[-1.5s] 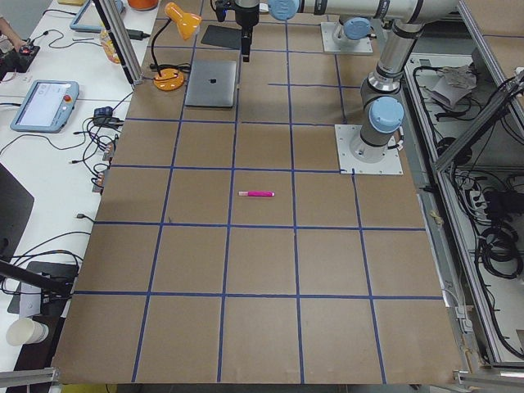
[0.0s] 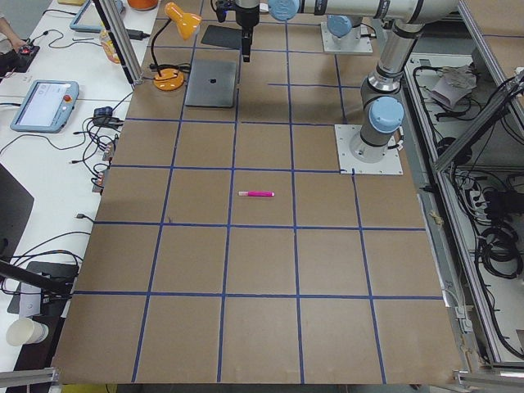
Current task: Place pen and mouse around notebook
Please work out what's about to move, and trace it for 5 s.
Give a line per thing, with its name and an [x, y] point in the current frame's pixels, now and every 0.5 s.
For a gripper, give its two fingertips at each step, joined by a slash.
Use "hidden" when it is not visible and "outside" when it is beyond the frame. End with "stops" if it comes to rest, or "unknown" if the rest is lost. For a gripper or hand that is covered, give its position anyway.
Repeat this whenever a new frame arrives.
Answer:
pink pen: [256, 194] [256, 194] [256, 194] [256, 194] [256, 194] [256, 193] [256, 192] [255, 157] [253, 122] [256, 91] [258, 87]
right gripper: [246, 62]/[246, 58] [247, 100]/[246, 95] [247, 137]/[245, 132] [252, 169]/[250, 164] [260, 196]/[259, 190] [261, 197]/[261, 191] [261, 195]/[261, 190] [260, 160]/[259, 155] [258, 125]/[257, 120] [261, 91]/[257, 88] [262, 86]/[257, 84]

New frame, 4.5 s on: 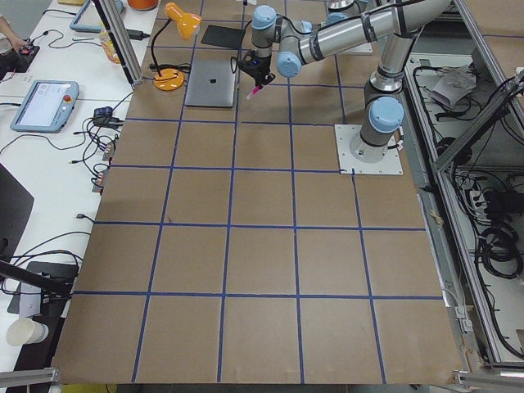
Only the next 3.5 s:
left gripper: outside outside outside [217, 38]/[218, 31] [215, 24]/[216, 18] outside outside outside
right gripper: [261, 89]/[257, 87] [263, 86]/[257, 84] [264, 83]/[257, 81] [265, 79]/[257, 79] [265, 69]/[257, 68] [264, 66]/[259, 64] [264, 63]/[261, 60] [263, 61]/[263, 57]

